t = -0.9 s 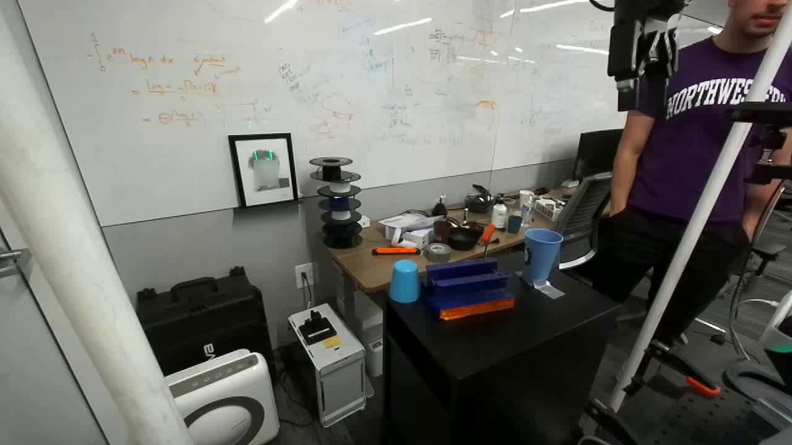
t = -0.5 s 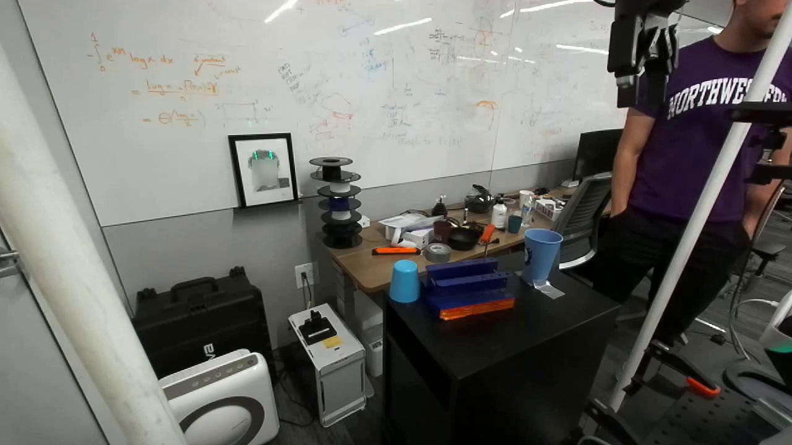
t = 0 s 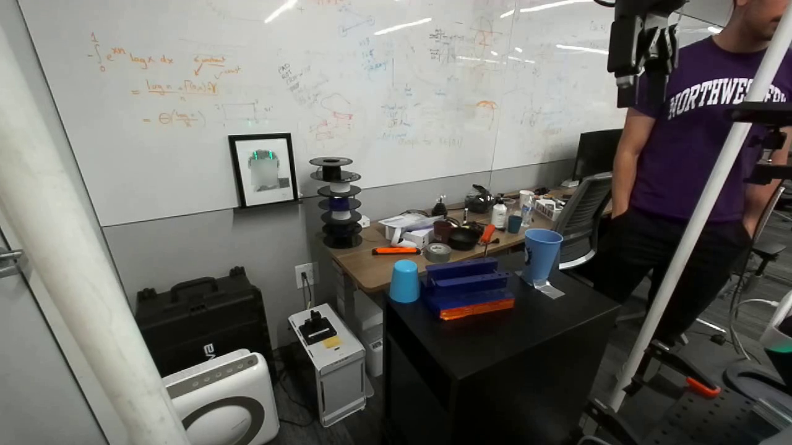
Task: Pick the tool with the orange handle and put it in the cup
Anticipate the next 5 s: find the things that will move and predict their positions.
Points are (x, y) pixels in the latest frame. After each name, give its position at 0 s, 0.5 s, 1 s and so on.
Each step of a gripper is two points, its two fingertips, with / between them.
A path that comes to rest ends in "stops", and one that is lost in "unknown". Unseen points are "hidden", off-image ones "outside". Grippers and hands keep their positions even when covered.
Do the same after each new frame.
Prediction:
gripper: (654, 104)/(628, 108) (655, 105)/(628, 109) (666, 93)/(640, 94) (664, 82)/(638, 81) (665, 84)/(639, 84) (722, 91)/(685, 110) (684, 112)/(635, 132) (593, 182)/(542, 191) (564, 213)/(518, 212) (553, 221)/(514, 212) (512, 219)/(477, 207)

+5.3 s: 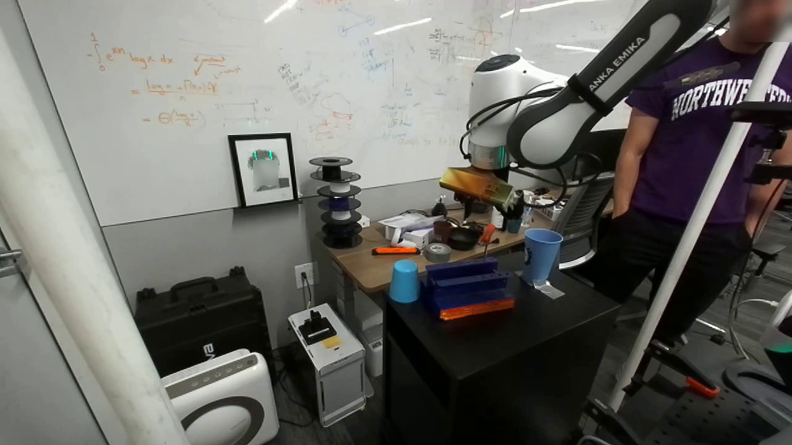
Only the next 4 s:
orange-handled screwdriver: (486, 244) (486, 244) (488, 244) (493, 244) (496, 226) (524, 188) (565, 174) (564, 194) (542, 226)
gripper: (503, 228)/(469, 216) (508, 249)/(473, 238) (513, 243)/(487, 235) (501, 242)/(493, 240) (501, 227)/(494, 225) (524, 179)/(515, 177) (577, 170)/(567, 168) (572, 195)/(563, 193) (566, 218)/(553, 216)

